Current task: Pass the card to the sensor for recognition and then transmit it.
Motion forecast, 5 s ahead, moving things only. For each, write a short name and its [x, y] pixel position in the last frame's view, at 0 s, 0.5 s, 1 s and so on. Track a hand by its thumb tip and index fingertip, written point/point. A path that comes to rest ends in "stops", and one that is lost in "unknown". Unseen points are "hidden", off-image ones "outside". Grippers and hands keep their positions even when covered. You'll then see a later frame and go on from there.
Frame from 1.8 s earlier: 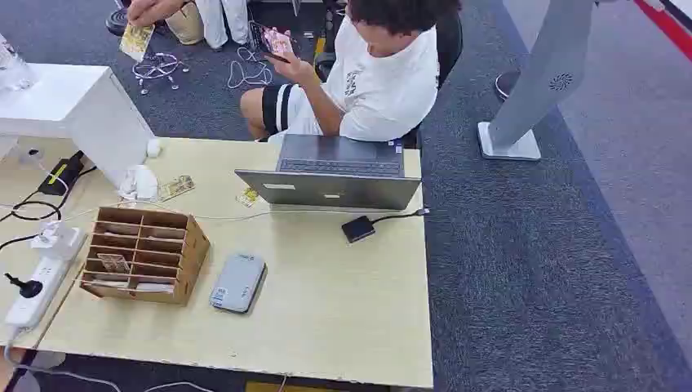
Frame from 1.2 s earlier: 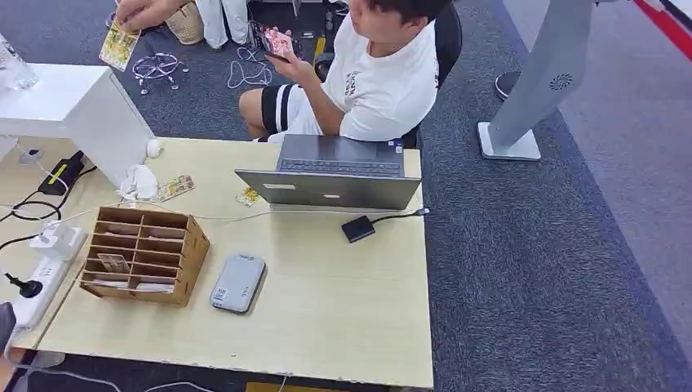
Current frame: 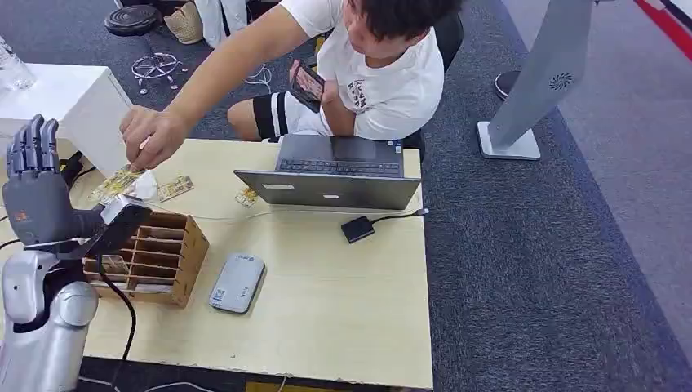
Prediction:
yellow printed card: [116, 184] [111, 162] [114, 169] [159, 192] [194, 217] [206, 252] [215, 272] [220, 275] [223, 268] [222, 246] [222, 224]
black smartphone: [308, 87] [314, 82] [304, 82] [297, 39] [293, 5] hidden hidden hidden hidden hidden hidden
grey robot hand: [117, 212]/[53, 121] [105, 177]/[102, 138] [104, 177]/[105, 158] [150, 198]/[153, 185] [195, 221]/[200, 210] [206, 255]/[212, 244] [209, 275]/[216, 262] [214, 278]/[220, 264] [217, 271]/[222, 257] [216, 248]/[220, 236] [214, 226]/[219, 214]
human hand on the left: [135, 168]/[130, 159] [133, 152]/[128, 143] [206, 141]/[199, 138] [270, 66]/[259, 59] [294, 11]/[283, 5] outside outside outside outside outside outside
human hand on the right: [327, 83]/[295, 65] [330, 81]/[302, 60] [317, 90]/[294, 60] [296, 48]/[279, 35] [290, 10]/[278, 9] [293, 2]/[283, 2] [293, 21]/[285, 24] [291, 55]/[287, 63] [290, 77]/[288, 88] [289, 82]/[286, 93] [289, 88]/[285, 99]

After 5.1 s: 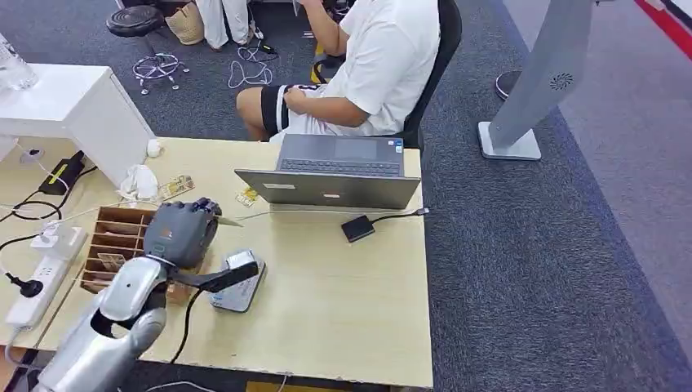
yellow printed card: [222, 220] [195, 174] [168, 128] [150, 97] [168, 127] [187, 157] [195, 165] [203, 184] [202, 196] stops
grey robot hand: [214, 222]/[218, 210] [185, 176]/[188, 163] [156, 129]/[158, 116] [136, 106]/[137, 88] [154, 175]/[150, 136] [171, 244]/[164, 184] [153, 300]/[159, 230] [134, 310]/[142, 238] [129, 305]/[133, 234] [131, 300]/[133, 231] [137, 299]/[140, 231]
human hand on the right: [289, 89]/[284, 100] [243, 90]/[238, 99] [198, 91]/[192, 98] [164, 98]/[158, 103] [179, 125]/[175, 131] [194, 153]/[191, 159] [200, 158]/[202, 166] [210, 151]/[211, 162] [230, 91]/[224, 103] [274, 106]/[271, 117] [291, 111]/[289, 122]

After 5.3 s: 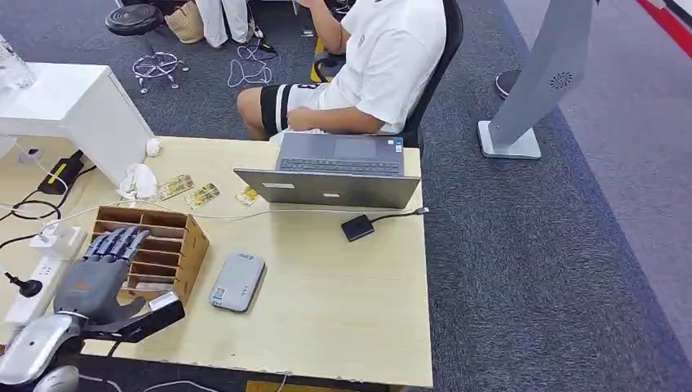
tan printed card: hidden hidden hidden hidden [144, 283] [145, 275] [142, 225] [149, 185] [159, 149] [172, 130] [189, 167]
grey robot hand: [143, 300]/[147, 232] [146, 300]/[149, 232] [143, 305]/[147, 237] [140, 300]/[143, 248] [138, 288]/[140, 265] [140, 276]/[144, 263] [129, 225]/[134, 214] [134, 190]/[131, 161] [145, 160]/[132, 110] [152, 152]/[123, 83] [147, 214]/[90, 142]
human hand on the right: [291, 110]/[289, 121] [290, 109]/[288, 120] [291, 110]/[288, 121] [291, 110]/[289, 121] [291, 110]/[289, 121] [290, 110]/[288, 121] [241, 99]/[238, 109] [210, 102]/[210, 111] [187, 109]/[189, 118] [172, 123]/[176, 133] [201, 147]/[200, 160]

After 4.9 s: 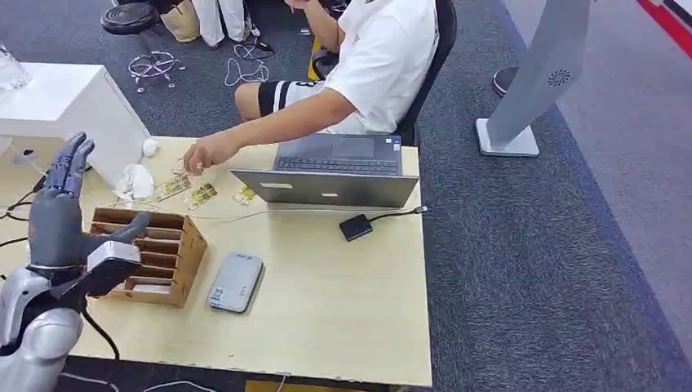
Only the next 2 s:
human hand on the right: [189, 157]/[187, 170] [248, 108]/[253, 120] [279, 114]/[277, 125] stops

